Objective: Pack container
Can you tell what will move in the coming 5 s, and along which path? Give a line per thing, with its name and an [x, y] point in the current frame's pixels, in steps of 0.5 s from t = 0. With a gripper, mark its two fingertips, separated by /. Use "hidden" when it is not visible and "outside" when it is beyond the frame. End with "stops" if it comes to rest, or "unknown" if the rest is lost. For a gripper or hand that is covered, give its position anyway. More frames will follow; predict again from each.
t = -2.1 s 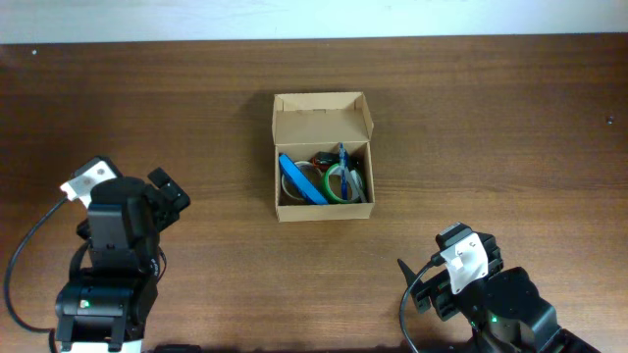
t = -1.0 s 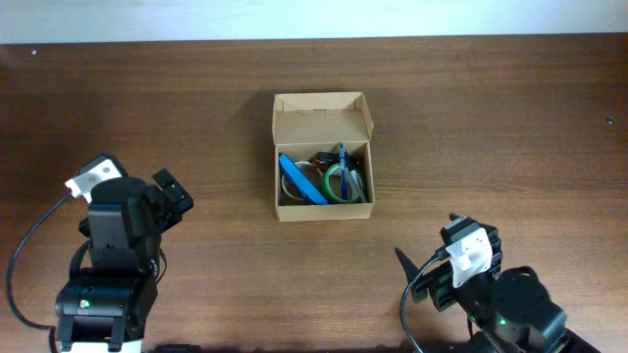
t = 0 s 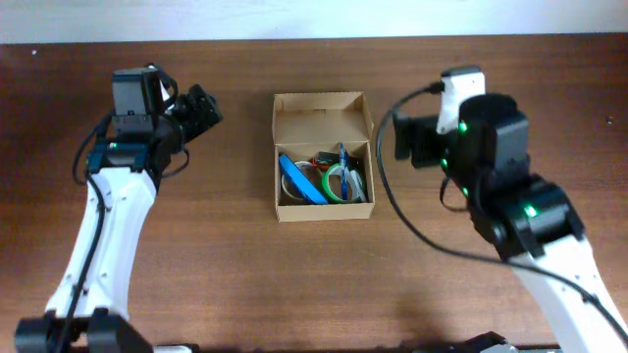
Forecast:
cardboard box with hinged lid: [323, 157] [323, 157] [323, 157] [323, 156] [323, 151] [322, 139] [320, 143] [319, 148] [319, 160] [317, 180] [317, 180]
robot's left gripper: [180, 125]/[215, 101] [217, 126]/[217, 126] [254, 139]/[254, 139] [276, 140]/[276, 140] [287, 129]/[287, 129] [289, 110]/[289, 110] [289, 116]/[289, 116] [287, 109]/[287, 109] [291, 91]/[291, 91] [294, 91]/[294, 91] [292, 102]/[292, 102]
robot's right gripper: [397, 116]/[453, 107] [438, 119]/[438, 119] [401, 143]/[401, 143] [374, 139]/[374, 139] [364, 128]/[364, 128] [359, 124]/[359, 124] [360, 120]/[360, 120] [368, 109]/[368, 109] [371, 119]/[371, 119] [352, 148]/[352, 148] [329, 184]/[329, 184]

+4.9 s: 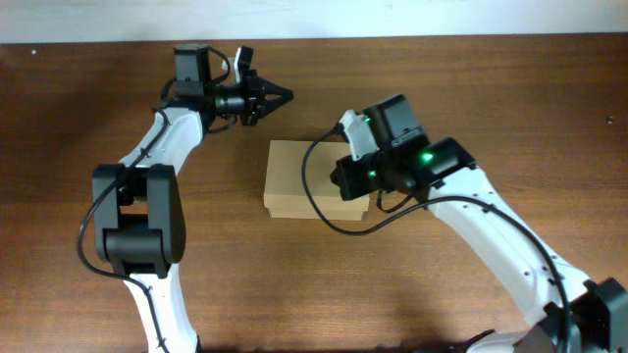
robot's left gripper: [293, 96]/[293, 96] [276, 100]/[276, 100] [261, 122]/[261, 122] [235, 122]/[278, 108] [218, 129]/[267, 119] [160, 132]/[224, 133] [127, 222]/[198, 230] [143, 280]/[207, 289] [150, 286]/[212, 295] [151, 287]/[212, 296] [136, 265]/[201, 270]
robot's right gripper: [333, 179]/[333, 179] [327, 196]/[327, 196] [327, 200]/[327, 200] [286, 183]/[327, 165] [306, 158]/[347, 135] [387, 172]/[434, 133] [433, 257]/[483, 203] [440, 320]/[489, 270] [445, 335]/[495, 287] stops

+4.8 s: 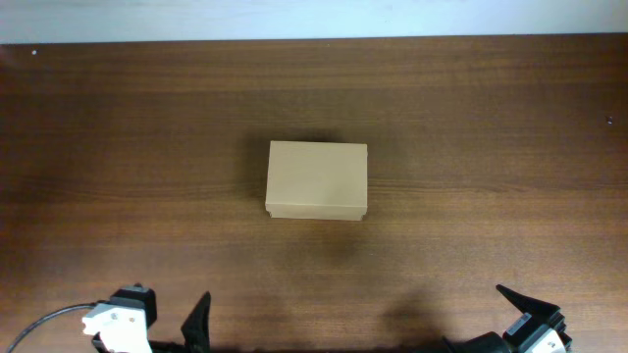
robot's left gripper: [146, 285]/[209, 293] [142, 238]/[203, 238] [153, 248]/[210, 252] [164, 255]/[216, 259] [150, 261]/[203, 257] stops
robot's right gripper: [445, 335]/[495, 287] [444, 335]/[495, 286] [445, 335]/[495, 286] [445, 335]/[495, 287] [445, 335]/[495, 287] [445, 335]/[495, 287] [445, 331]/[497, 282] [427, 281]/[478, 250] [425, 266]/[474, 248] [423, 260]/[469, 255] [426, 259]/[472, 255]

